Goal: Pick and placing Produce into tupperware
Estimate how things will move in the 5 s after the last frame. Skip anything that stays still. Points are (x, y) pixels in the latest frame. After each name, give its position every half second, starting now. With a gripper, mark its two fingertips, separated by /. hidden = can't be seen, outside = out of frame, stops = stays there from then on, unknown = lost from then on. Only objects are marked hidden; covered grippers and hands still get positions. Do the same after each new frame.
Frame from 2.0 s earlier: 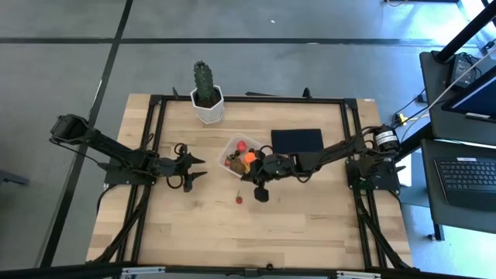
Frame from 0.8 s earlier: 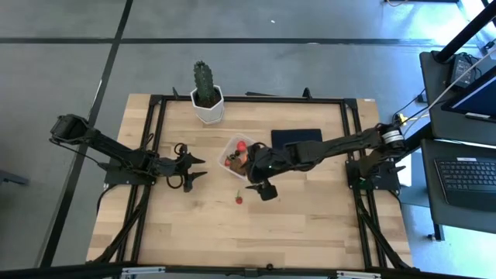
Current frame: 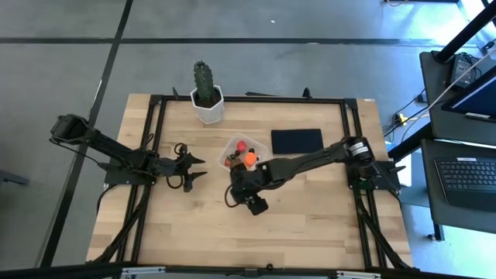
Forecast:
robot's right gripper: (241, 202)/(234, 186) (241, 208)/(233, 193) (242, 207)/(234, 193) (242, 203)/(236, 191) (241, 203)/(236, 194) (239, 201)/(236, 196) (238, 199)/(238, 198) (236, 197)/(236, 197) (237, 161)/(237, 161) (245, 152)/(245, 152) (247, 155)/(246, 148)

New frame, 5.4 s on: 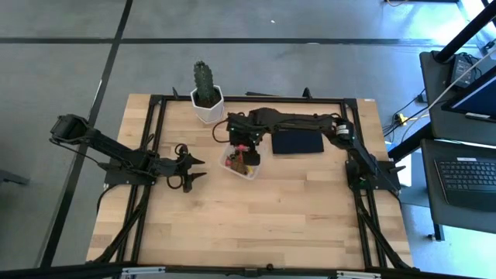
robot's right gripper: (245, 156)/(244, 143) (251, 174)/(249, 157) (258, 206)/(256, 189) (263, 216)/(263, 200) (272, 235)/(272, 218) (277, 261)/(277, 243) (272, 274)/(272, 255) (278, 273)/(279, 254) (279, 273)/(280, 255) (279, 269)/(280, 257) (279, 264)/(280, 262)

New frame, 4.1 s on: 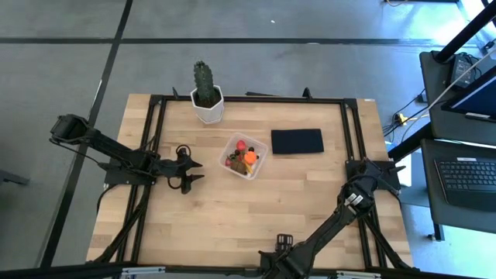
robot's left gripper: (203, 167)/(204, 176) (203, 167)/(204, 176) (203, 167)/(204, 176) (203, 167)/(204, 176) (202, 168)/(204, 176) (202, 168)/(204, 176) (202, 168)/(204, 176) (202, 167)/(204, 176) (202, 167)/(204, 176) (205, 167)/(206, 176) (213, 165)/(213, 175)
robot's right gripper: (279, 272)/(280, 255) (279, 268)/(280, 258) (280, 264)/(280, 263) (281, 241)/(281, 241) (260, 193)/(260, 193) (249, 148)/(249, 148) (246, 151)/(246, 151) (248, 154)/(248, 153) (251, 158)/(252, 151) (240, 145)/(241, 133) (257, 135)/(257, 120)

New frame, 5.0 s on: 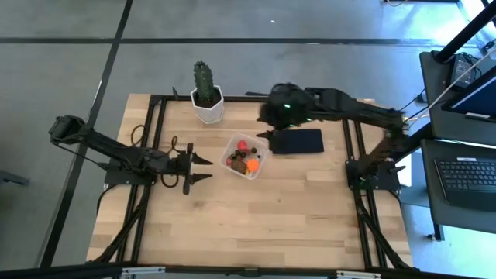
robot's left gripper: (213, 165)/(213, 175) (208, 154)/(209, 165) (196, 133)/(200, 143) (189, 126)/(195, 136) (186, 122)/(192, 131) (186, 126)/(192, 135) stops
robot's right gripper: (257, 135)/(257, 120) (297, 135)/(299, 121) (308, 133)/(312, 121) (315, 126)/(322, 116) (319, 123)/(327, 113) (319, 126)/(326, 116) stops

